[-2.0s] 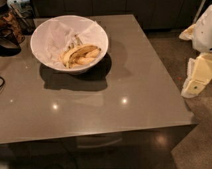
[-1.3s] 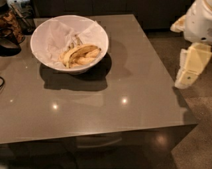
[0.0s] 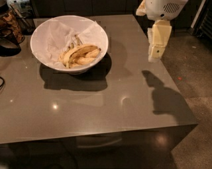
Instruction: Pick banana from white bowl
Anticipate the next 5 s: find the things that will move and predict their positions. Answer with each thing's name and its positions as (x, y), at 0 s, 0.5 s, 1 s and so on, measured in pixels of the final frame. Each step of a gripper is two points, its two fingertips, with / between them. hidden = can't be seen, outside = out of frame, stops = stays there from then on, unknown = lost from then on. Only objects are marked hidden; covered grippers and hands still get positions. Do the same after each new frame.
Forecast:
robot gripper: (153, 61)/(137, 14) (148, 57)/(133, 10) (132, 45)/(118, 1) (122, 39)/(108, 0) (118, 37)/(104, 0) (112, 35)/(98, 0) (104, 34)/(91, 0) (97, 34)/(85, 1) (93, 33)/(81, 6) (88, 32)/(78, 10) (86, 34)/(77, 16)

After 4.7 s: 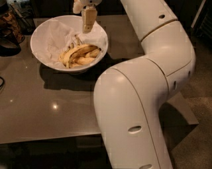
robot gripper: (86, 32)/(76, 12) (87, 35)/(78, 18) (87, 39)/(80, 25) (87, 41)/(80, 28) (88, 44)/(81, 31) (88, 46)/(81, 34) (87, 49)/(80, 37) (87, 51)/(79, 39) (86, 52)/(80, 42) (86, 54)/(80, 44) (86, 54)/(81, 44)

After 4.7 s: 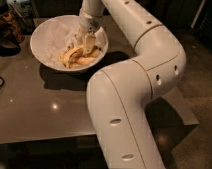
large spotted yellow banana: (78, 52) (78, 52) (78, 52) (78, 51) (77, 49) (76, 46) (72, 42) (69, 37) (65, 37) (60, 39) (55, 42)
robot gripper: (86, 54)/(80, 45) (86, 53)/(81, 44) (86, 52)/(82, 44) (86, 51)/(82, 43) (86, 47)/(82, 38) (86, 43)/(81, 34) (83, 39)/(79, 29) (81, 34)/(76, 25) (78, 34)/(72, 23) (73, 36)/(68, 24) (69, 38)/(63, 24)

